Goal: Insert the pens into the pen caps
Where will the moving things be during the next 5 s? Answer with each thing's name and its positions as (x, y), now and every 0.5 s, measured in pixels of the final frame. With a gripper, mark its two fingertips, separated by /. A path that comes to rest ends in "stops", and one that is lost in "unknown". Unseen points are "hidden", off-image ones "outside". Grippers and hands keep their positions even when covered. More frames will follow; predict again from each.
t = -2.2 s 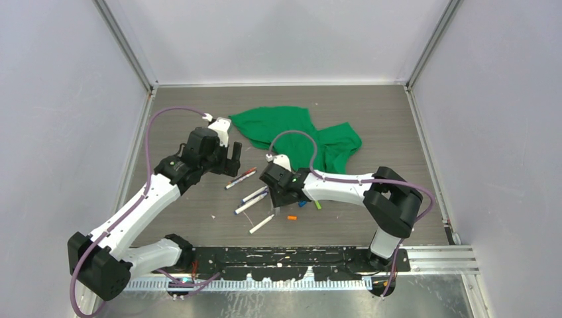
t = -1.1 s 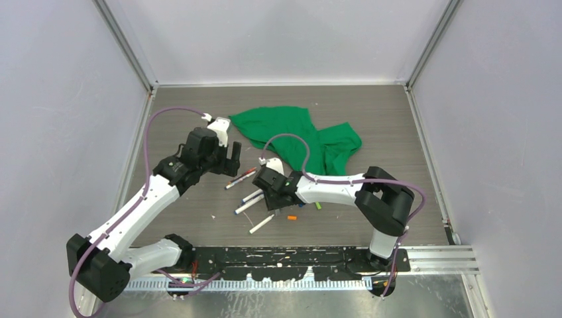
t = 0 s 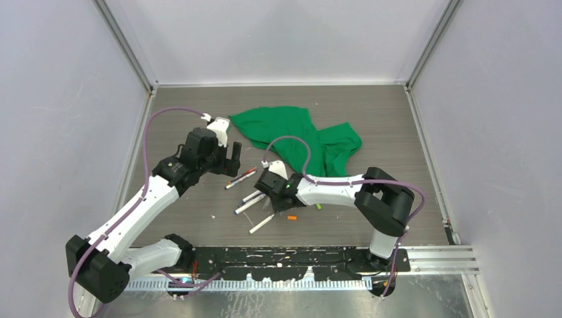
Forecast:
red pen: (243, 176) (243, 176) (243, 176) (243, 176) (243, 175) (242, 173) (244, 167) (246, 161) (260, 166) (276, 172) (276, 170)
clear pen cap: hidden hidden (290, 187) (290, 187) (291, 188) (291, 187) (291, 181) (291, 176) (287, 157) (281, 142) (280, 143)
robot's left gripper: (215, 158)/(239, 164) (228, 169)/(247, 175) (234, 177)/(243, 180) (236, 173)/(243, 176) (236, 173)/(243, 176) (237, 173)/(243, 175) (239, 173)/(241, 174) (240, 171)/(242, 171) (258, 161)/(260, 161) (276, 173)/(277, 173) (276, 171)/(277, 171)
robot's right gripper: (279, 206)/(283, 204) (290, 182)/(295, 181) (287, 177)/(291, 177) (289, 178)/(292, 178) (291, 179)/(294, 179) (291, 179)/(295, 179) (292, 178)/(295, 178) (292, 172)/(296, 172) (290, 149)/(293, 149) (282, 134)/(285, 135) (281, 136)/(284, 136)

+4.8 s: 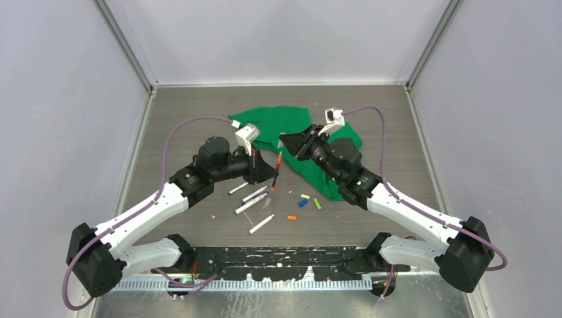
red pen: (277, 170) (276, 169) (276, 169) (275, 168) (275, 170) (276, 172) (277, 174) (277, 179) (277, 186) (278, 193) (279, 194)
clear pen cap: (280, 142) (279, 144) (279, 146) (278, 149) (278, 152) (277, 153) (277, 156) (277, 161) (278, 169) (279, 178) (283, 181)
robot's left gripper: (277, 172)/(278, 172) (276, 170)/(277, 171) (276, 170)/(277, 170) (275, 167)/(276, 168) (275, 169)/(276, 169) (277, 170)/(278, 170) (277, 172)/(278, 172) (276, 176)/(277, 177) (276, 184)/(277, 184) (279, 192)/(280, 192) (277, 191)/(278, 192)
robot's right gripper: (281, 135)/(285, 135) (281, 136)/(284, 137) (280, 138)/(283, 138) (278, 142)/(281, 141) (277, 146)/(281, 145) (277, 148)/(280, 147) (275, 151)/(278, 150) (276, 156)/(279, 155) (277, 164)/(281, 163) (276, 174)/(278, 173) (284, 174)/(288, 174)

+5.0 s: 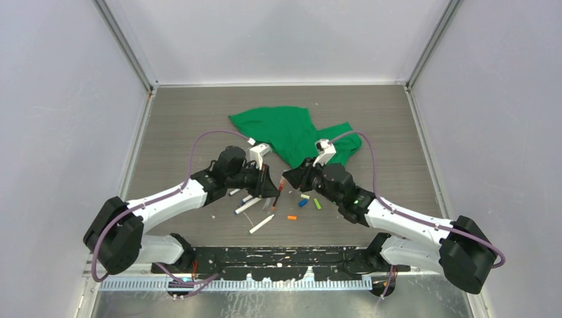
red pen: (278, 193) (284, 205) (286, 200) (284, 195) (283, 193) (280, 187) (273, 175) (262, 156) (243, 128) hidden hidden
clear pen cap: (283, 180) (289, 192) (291, 188) (290, 182) (288, 179) (284, 172) (275, 159) (261, 139) (241, 112) hidden hidden
robot's left gripper: (277, 191)/(279, 192) (269, 186)/(279, 190) (271, 203)/(283, 208) (279, 212)/(285, 214) (285, 213)/(286, 214) (282, 210)/(283, 211) (282, 193)/(283, 193) (280, 188)/(281, 189) (239, 153)/(241, 153) (195, 177)/(197, 177) (196, 185)/(198, 186)
robot's right gripper: (284, 174)/(287, 174) (291, 189)/(295, 189) (294, 181)/(297, 181) (292, 175)/(295, 176) (290, 174)/(293, 174) (286, 173)/(289, 173) (285, 176)/(294, 175) (298, 147)/(324, 143) (312, 148)/(338, 146) (311, 155)/(336, 154) (309, 158)/(333, 157)

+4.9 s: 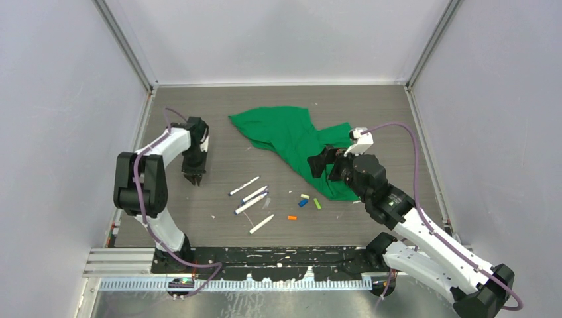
clear pen cap: (267, 203) (267, 203) (267, 203) (267, 203) hidden hidden hidden hidden hidden hidden (293, 177)
robot's left gripper: (196, 184)/(198, 185) (192, 189)/(203, 190) (186, 167)/(207, 171) (194, 153)/(217, 158) (194, 152)/(218, 157) (194, 153)/(218, 157) (193, 152)/(218, 157) (192, 153)/(216, 157) (191, 153)/(216, 157) (205, 155)/(228, 161) (242, 188)/(251, 193)
robot's right gripper: (310, 158)/(334, 156) (307, 163)/(331, 161) (298, 173)/(317, 171) (275, 211)/(288, 208) (262, 201)/(273, 199) (270, 201)/(278, 199) (277, 201)/(285, 200) (274, 202)/(280, 199) (274, 201)/(278, 199) (287, 186)/(291, 185) (291, 171)/(295, 171)

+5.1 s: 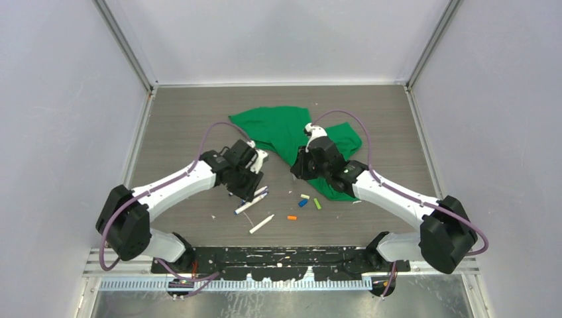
clear pen cap: (293, 177) (290, 177) (290, 178) (291, 179) (291, 179) (291, 174) (290, 153) (291, 147) stops
purple pen: (256, 197) (255, 197) (254, 197) (253, 198) (253, 199) (256, 194) (276, 172) (282, 175) stops
white marker with blue ends: (251, 203) (251, 203) (253, 206) (254, 208) (257, 211) stops
robot's left gripper: (245, 196)/(252, 200) (243, 202)/(248, 203) (247, 199)/(250, 200) (247, 201)/(250, 202) (249, 201)/(252, 202) (253, 200)/(255, 201) (274, 179)/(276, 180) (280, 183)/(281, 183) stops
robot's right gripper: (292, 170)/(296, 169) (289, 170)/(293, 169) (289, 172)/(293, 172) (289, 173)/(293, 172) (289, 172)/(293, 171) (291, 167)/(295, 167) (291, 146)/(294, 146) (291, 139)/(294, 140) stops

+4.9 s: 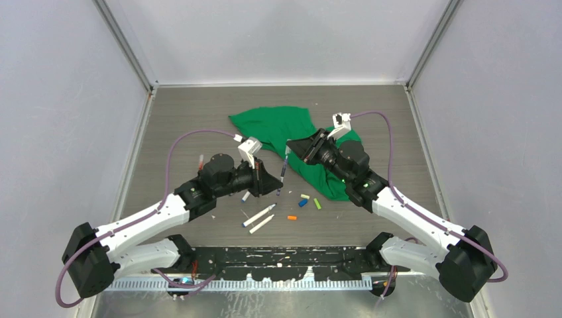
clear pen cap: (287, 148) (287, 149) (287, 150) (287, 151) (287, 152) (288, 155) (288, 156) (287, 158) (288, 159) (290, 158) (279, 159)
robot's right gripper: (289, 141)/(291, 142) (288, 142)/(291, 142) (288, 142)/(291, 143) (288, 142)/(291, 143) (287, 145)/(289, 146) (287, 151)/(290, 150) (288, 151)/(292, 150) (286, 152)/(289, 152) (287, 157)/(290, 157) (289, 160)/(292, 160) (278, 156)/(289, 155)

